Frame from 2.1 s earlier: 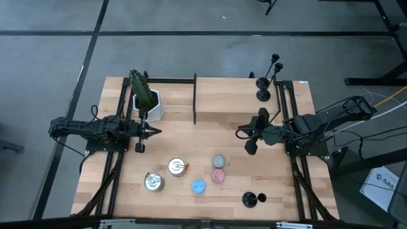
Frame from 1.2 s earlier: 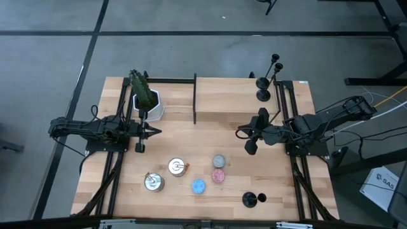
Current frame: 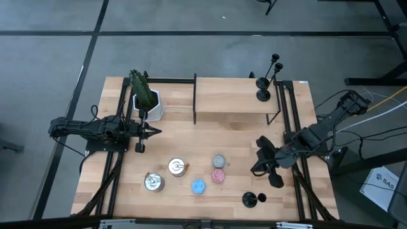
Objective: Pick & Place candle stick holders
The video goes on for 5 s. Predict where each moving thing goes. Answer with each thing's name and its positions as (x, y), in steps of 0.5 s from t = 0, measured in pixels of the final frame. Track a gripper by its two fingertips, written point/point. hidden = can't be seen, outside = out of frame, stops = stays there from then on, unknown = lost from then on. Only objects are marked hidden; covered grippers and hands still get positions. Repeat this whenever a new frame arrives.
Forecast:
robot's right gripper: (251, 171)/(251, 170) (255, 175)/(255, 172) (266, 194)/(262, 188) (270, 199)/(266, 194) (263, 200)/(260, 195) (259, 198)/(257, 193) (261, 200)/(259, 196) (263, 203)/(261, 198) (263, 202)/(260, 198) (264, 205)/(260, 198) (261, 201)/(254, 189)

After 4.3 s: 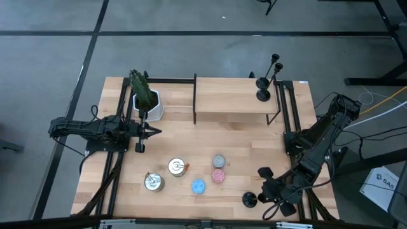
black candlestick holder: (254, 199) (254, 199) (254, 199) (253, 197) (247, 185) (241, 173) (229, 153) (217, 125) (219, 101) (223, 95) (238, 89)
robot's right gripper: (263, 202)/(260, 198) (263, 204)/(257, 194) (259, 203)/(253, 190) (257, 203)/(253, 193) (254, 198)/(253, 196) (242, 178)/(242, 176) (227, 149)/(227, 147) (218, 121)/(219, 119) (221, 94)/(223, 93) (225, 88)/(226, 87) (241, 82)/(243, 81)

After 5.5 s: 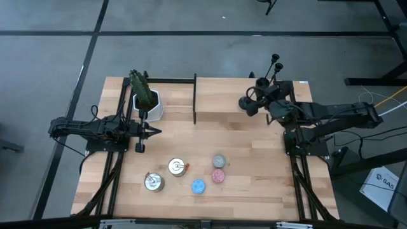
robot's right gripper: (254, 86)/(256, 86) (255, 84)/(257, 83) (252, 85)/(255, 83) (248, 88)/(252, 85) (244, 91)/(254, 82) (246, 96)/(256, 88) (246, 103)/(256, 97) (239, 109)/(248, 103) (234, 115)/(242, 109) (235, 117)/(239, 114) (234, 116)/(234, 116)

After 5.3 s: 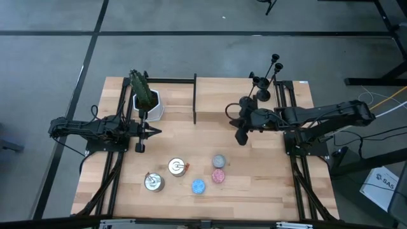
black candlestick holder: (250, 94) (250, 94) (250, 94) (251, 93) (251, 92) (253, 87) (254, 82) stops
robot's right gripper: (230, 122)/(230, 121) (229, 125)/(229, 125) (242, 115)/(242, 114) (243, 110)/(243, 110) (242, 106)/(242, 106) (245, 102)/(246, 102) (247, 98)/(248, 98) (248, 99)/(248, 99) (248, 100)/(248, 100) (250, 98)/(250, 98) (251, 96)/(252, 95)

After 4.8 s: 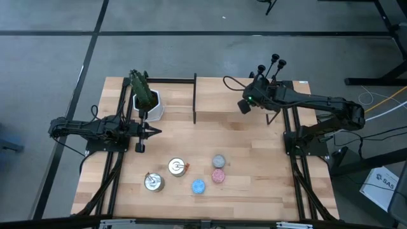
robot's right gripper: (251, 96)/(252, 95) (249, 99)/(250, 98) (249, 104)/(250, 104) (253, 107)/(253, 107) (252, 103)/(252, 103) (253, 98)/(254, 98) (249, 98)/(250, 98) (252, 95)/(252, 95) (247, 99)/(247, 98) (239, 120)/(239, 120) (237, 138)/(237, 138)

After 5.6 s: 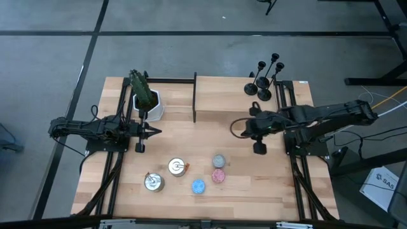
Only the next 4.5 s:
robot's right gripper: (240, 136)/(240, 135) (253, 145)/(252, 145) (256, 156)/(255, 156) (261, 155)/(261, 154) (260, 150)/(260, 150) (258, 145)/(258, 145) (256, 145)/(256, 144) (257, 148)/(257, 148) (255, 140)/(255, 139) (255, 139)/(255, 139)

